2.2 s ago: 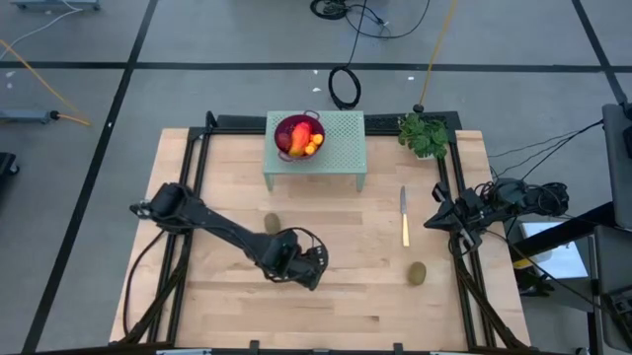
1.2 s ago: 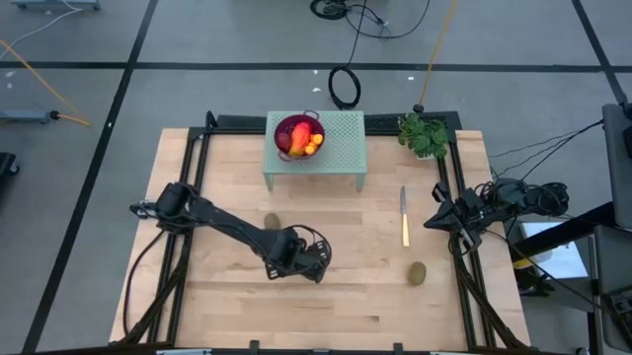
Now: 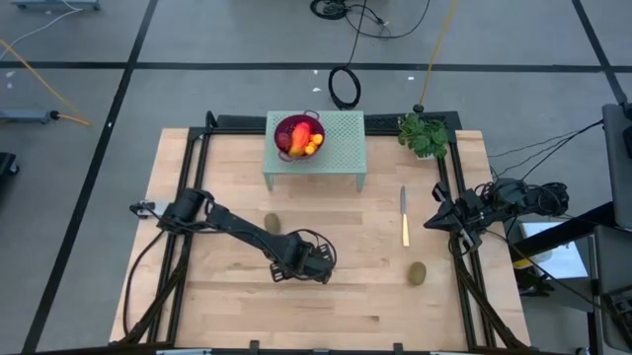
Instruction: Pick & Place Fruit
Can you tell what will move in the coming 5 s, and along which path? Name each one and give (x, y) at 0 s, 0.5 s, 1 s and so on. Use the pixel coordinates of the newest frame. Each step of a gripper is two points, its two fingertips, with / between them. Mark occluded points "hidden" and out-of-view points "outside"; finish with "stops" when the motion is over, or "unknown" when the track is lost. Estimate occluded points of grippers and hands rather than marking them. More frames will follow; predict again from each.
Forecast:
dark red plum: hidden hidden hidden hidden (320, 240) (302, 164) (291, 123) (281, 117) (284, 117) (287, 120) (287, 124)
robot's left gripper: (298, 269)/(316, 263) (300, 269)/(317, 262) (302, 269)/(318, 260) (305, 267)/(316, 261) (316, 239)/(326, 236) (301, 157)/(313, 162) (294, 118)/(304, 122) (284, 113)/(293, 115) (292, 115)/(300, 118) (293, 116)/(302, 119) (289, 119)/(299, 122)

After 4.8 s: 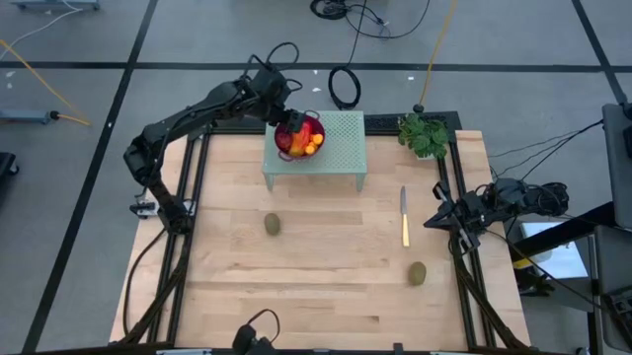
robot's left gripper: (290, 118)/(299, 122) (290, 119)/(299, 123) (290, 119)/(300, 124) (290, 120)/(303, 126) (279, 107)/(292, 113) (273, 138)/(280, 145) (277, 188)/(284, 191) (275, 215)/(286, 218) (275, 219)/(292, 224) (271, 213)/(296, 222) (269, 209)/(294, 216)

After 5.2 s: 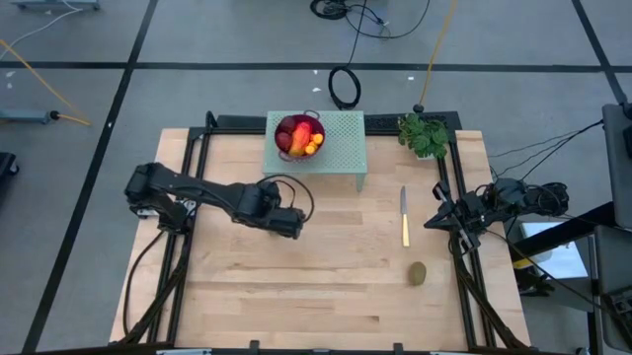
brown kiwi: (273, 224) (273, 224) (273, 224) (273, 224) (273, 224) (273, 224) (269, 224) (279, 221) (293, 199) (307, 177) (306, 151)
robot's left gripper: (260, 213)/(286, 217) (258, 222)/(283, 225) (261, 220)/(284, 223) (263, 226)/(286, 228) (264, 224)/(286, 227) (265, 221)/(287, 224) (267, 222)/(278, 223) (280, 220)/(291, 222) (311, 182)/(321, 186) (317, 170)/(326, 175) (313, 145)/(324, 152)

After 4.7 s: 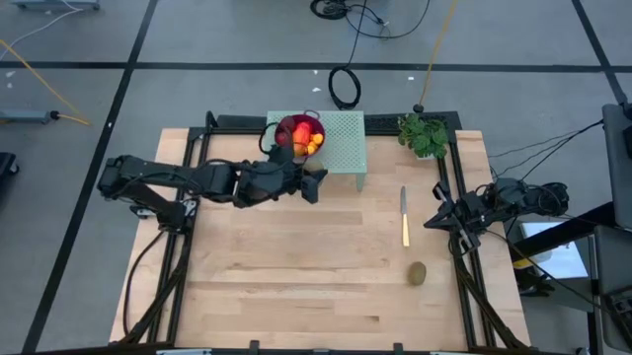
brown kiwi: (312, 169) (302, 139) (305, 124) hidden hidden hidden hidden hidden hidden hidden (307, 134)
robot's left gripper: (317, 164)/(326, 170) (305, 131)/(316, 140) (303, 116)/(314, 126) (311, 109)/(321, 119) (313, 113)/(319, 125) (312, 114)/(318, 126) (308, 116)/(314, 128) stops

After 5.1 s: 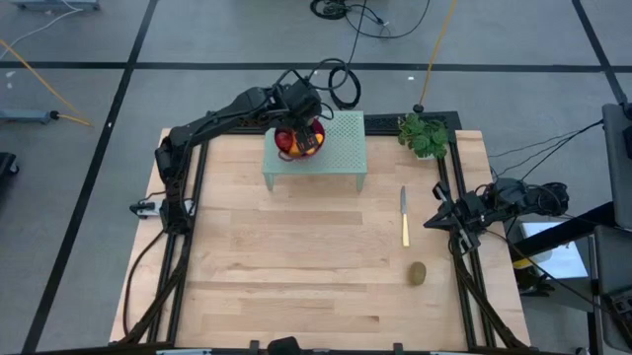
robot's left gripper: (303, 113)/(311, 128) (303, 111)/(311, 130) (302, 109)/(311, 128) (306, 106)/(315, 125) (306, 100)/(316, 119) (302, 95)/(314, 115) (294, 94)/(307, 111) (292, 106)/(305, 122) (287, 105)/(298, 123) (294, 121)/(302, 141) (281, 141)/(289, 160)

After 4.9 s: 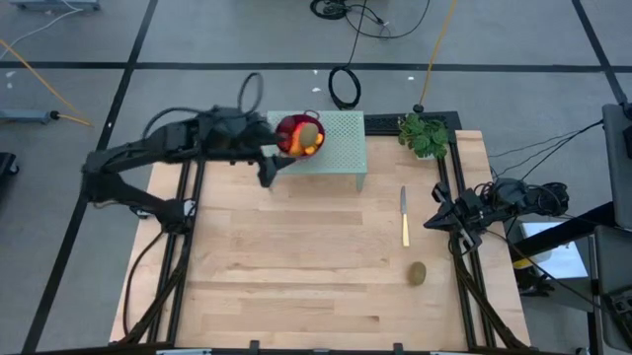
robot's left gripper: (289, 139)/(296, 157) (259, 155)/(265, 174) (243, 170)/(247, 188) (233, 172)/(235, 190) (232, 175)/(234, 193) (232, 177)/(234, 194) (232, 177)/(234, 194) (232, 177)/(234, 194) stops
robot's right gripper: (424, 225)/(424, 225) (426, 224)/(426, 224) (408, 232)/(408, 232) (407, 250)/(407, 250) (431, 265)/(431, 265) (434, 265)/(431, 262) (438, 270)/(426, 260) (433, 269)/(417, 259) (432, 270)/(417, 259) (429, 275)/(413, 266) (425, 279)/(410, 270)

